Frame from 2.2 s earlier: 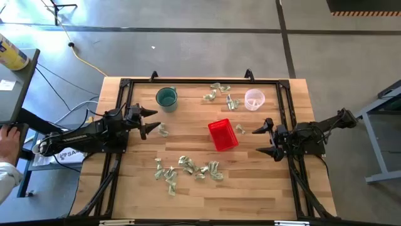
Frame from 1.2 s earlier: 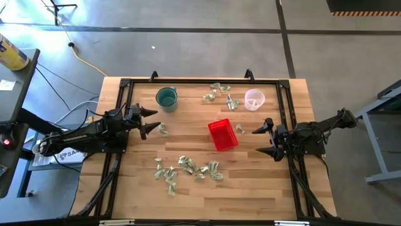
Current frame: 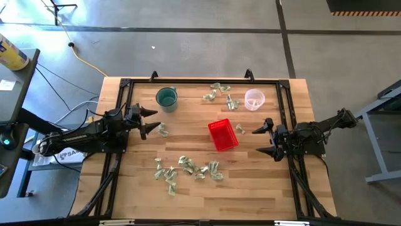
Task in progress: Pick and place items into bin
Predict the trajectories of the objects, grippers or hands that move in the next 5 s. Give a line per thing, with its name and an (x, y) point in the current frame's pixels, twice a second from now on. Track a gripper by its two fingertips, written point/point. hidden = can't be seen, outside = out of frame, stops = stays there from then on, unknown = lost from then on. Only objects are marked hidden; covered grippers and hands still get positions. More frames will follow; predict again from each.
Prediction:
robot's left gripper: (158, 112)/(161, 124) (157, 109)/(161, 121) (159, 117)/(160, 118) stops
robot's right gripper: (256, 149)/(252, 134) (256, 149)/(251, 134) (256, 149)/(251, 134) (252, 133)/(256, 117) (265, 107)/(266, 103) (274, 98)/(272, 98) (269, 102)/(264, 103) (249, 134)/(258, 131) (244, 134)/(253, 127) (240, 132)/(245, 126) (240, 130)/(240, 129)

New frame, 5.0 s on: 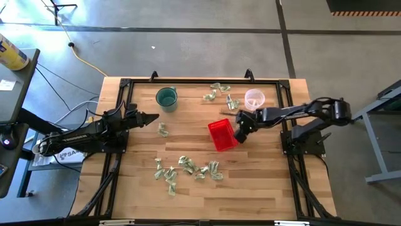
small silver foil candy: hidden (224, 132) (221, 141) stops
robot's left gripper: (158, 117)/(160, 116) (158, 117)/(160, 116) (159, 118)/(160, 119) (158, 115)/(152, 115) (158, 115)/(158, 117) (156, 128)/(158, 137) (157, 134)/(164, 141) (158, 134)/(168, 132) (156, 134)/(166, 132) (165, 136)/(166, 136) (209, 116)/(210, 117)
robot's right gripper: (240, 130)/(240, 129) (224, 136)/(225, 134) (225, 116)/(228, 109) (230, 112)/(234, 105) (230, 111)/(234, 104) (232, 111)/(236, 104) (232, 111)/(236, 103) (235, 102)/(239, 94) (233, 99)/(237, 92) (239, 101)/(243, 94) (254, 91)/(260, 84)

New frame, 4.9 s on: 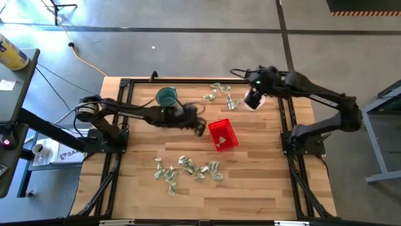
silver foil candy: (162, 126) (162, 126) (162, 126) hidden hidden hidden hidden hidden hidden (219, 137) (219, 137)
robot's left gripper: (201, 121)/(202, 121) (225, 127)/(226, 128) (191, 123)/(199, 132) (156, 122)/(165, 130) (153, 131)/(166, 133) (155, 126)/(165, 127) (167, 124)/(168, 124) (211, 117)/(212, 118) (218, 133)/(220, 135) (202, 119)/(209, 127) (178, 109)/(186, 115)
robot's right gripper: (250, 91)/(256, 84) (264, 93)/(270, 86) (254, 96)/(259, 88) (244, 115)/(248, 108) (240, 113)/(243, 106) (238, 112)/(242, 105) (239, 111)/(243, 104) (250, 106)/(255, 99) (250, 108)/(254, 101) (237, 109)/(237, 100) (229, 99)/(233, 93)

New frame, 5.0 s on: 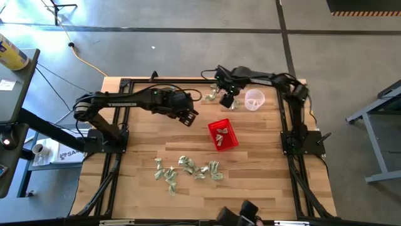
silver foil candy: hidden (229, 100) (229, 102) (229, 105) (229, 105) hidden hidden hidden (227, 133) stops
robot's left gripper: (178, 109)/(186, 115) (169, 110)/(177, 116) (168, 110)/(177, 116) (166, 110)/(174, 116) (166, 109)/(174, 115) (166, 109)/(174, 115) (166, 109)/(174, 115) (172, 109)/(179, 115) (174, 109)/(180, 117) (179, 108)/(186, 116) (179, 108)/(186, 115)
robot's right gripper: (229, 99)/(233, 93) (228, 100)/(233, 96) (230, 101)/(233, 99) (227, 100)/(227, 100) (227, 103)/(229, 100) (229, 109)/(232, 103) (225, 108)/(225, 108) (223, 119)/(223, 118) (222, 112)/(224, 104) (231, 101)/(235, 95) (233, 107)/(237, 101)

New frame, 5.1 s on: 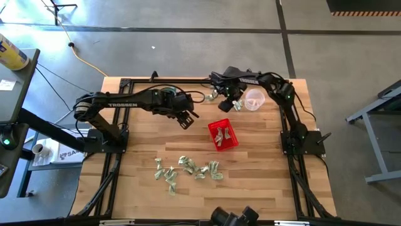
silver foil candy: (237, 105) (241, 107) (234, 109) hidden (226, 140) stops
silver foil candy: (241, 102) (245, 104) (246, 104) (246, 104) (246, 104) (246, 104) (246, 104) (247, 105) (247, 106) (233, 108) hidden
translucent pink plastic cup: (254, 100) (258, 101) (258, 101) (258, 101) (258, 101) (258, 101) (258, 101) (260, 101) (262, 100) stops
robot's left gripper: (179, 108)/(186, 116) (179, 108)/(186, 115) (179, 108)/(186, 115) (179, 108)/(186, 115) (179, 108)/(185, 116) (179, 109)/(186, 117) (179, 109)/(186, 116) (179, 109)/(186, 116) (179, 109)/(186, 116) (178, 109)/(185, 116) (172, 115)/(178, 123)
robot's right gripper: (233, 107)/(237, 102) (239, 112)/(242, 107) (234, 110)/(235, 109) (221, 113)/(221, 113) (229, 131)/(231, 125) (237, 99)/(243, 92) (240, 101)/(245, 93) (245, 107)/(249, 100) (247, 108)/(248, 106) (230, 109)/(230, 108) (221, 126)/(222, 124)

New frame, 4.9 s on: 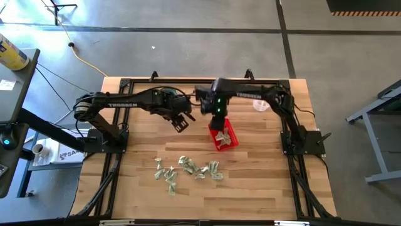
silver foil candy: (159, 163) (159, 163) (159, 163) hidden hidden hidden (214, 121) (222, 136) stops
robot's left gripper: (174, 112)/(180, 120) (163, 127)/(167, 135) (152, 152)/(159, 154) (153, 166)/(162, 166) (155, 161)/(161, 161) (178, 143)/(179, 143) (211, 124)/(212, 125) (209, 129)/(214, 136) (161, 151)/(166, 162) (155, 168)/(161, 178) (155, 164)/(159, 172)
robot's right gripper: (221, 124)/(222, 123) (211, 128)/(215, 118) (223, 134)/(231, 125) (231, 128)/(238, 117) (231, 126)/(237, 116) (240, 116)/(247, 107) (255, 109)/(263, 103) (255, 108)/(263, 101) (253, 109)/(260, 101) (250, 106)/(258, 98) (250, 106)/(257, 99)

